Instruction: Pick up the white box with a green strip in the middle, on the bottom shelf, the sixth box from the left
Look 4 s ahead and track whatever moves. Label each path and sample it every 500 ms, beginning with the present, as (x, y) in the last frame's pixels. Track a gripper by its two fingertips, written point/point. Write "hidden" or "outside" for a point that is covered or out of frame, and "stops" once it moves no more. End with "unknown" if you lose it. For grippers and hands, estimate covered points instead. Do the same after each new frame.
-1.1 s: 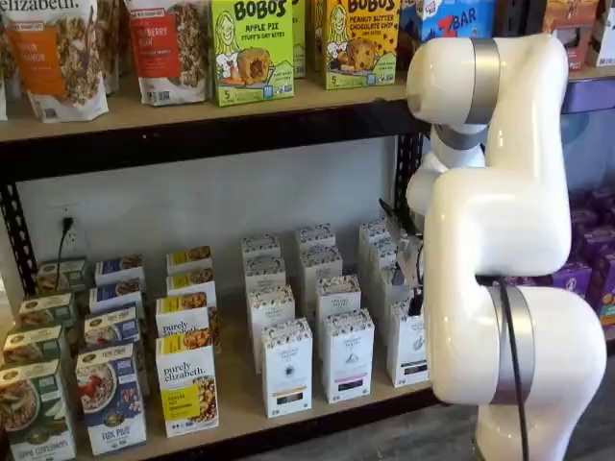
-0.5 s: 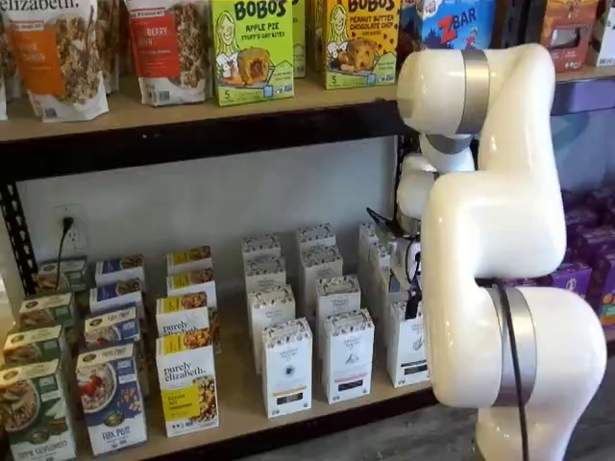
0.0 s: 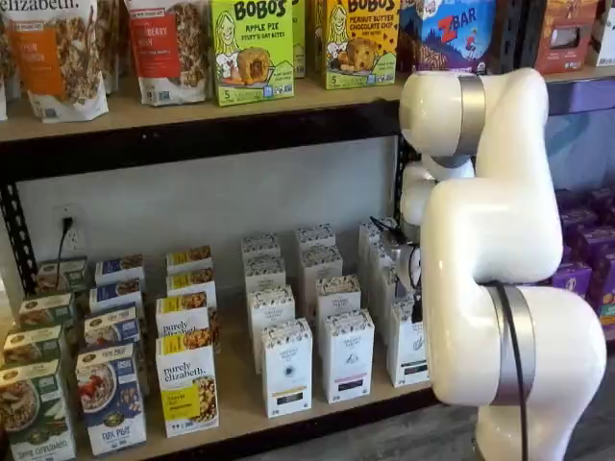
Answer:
white box with green strip: (412, 343) (412, 343) (412, 343) (412, 343) (412, 344) (409, 349) (406, 356) (402, 360) (398, 353)
robot gripper: (417, 324)/(408, 301) (418, 333)/(408, 310) (417, 337)/(409, 316) (416, 339)/(409, 320) (415, 338)/(408, 321) (412, 342)/(405, 324) (408, 348)/(402, 329) (404, 350)/(397, 330) (401, 345)/(394, 325)

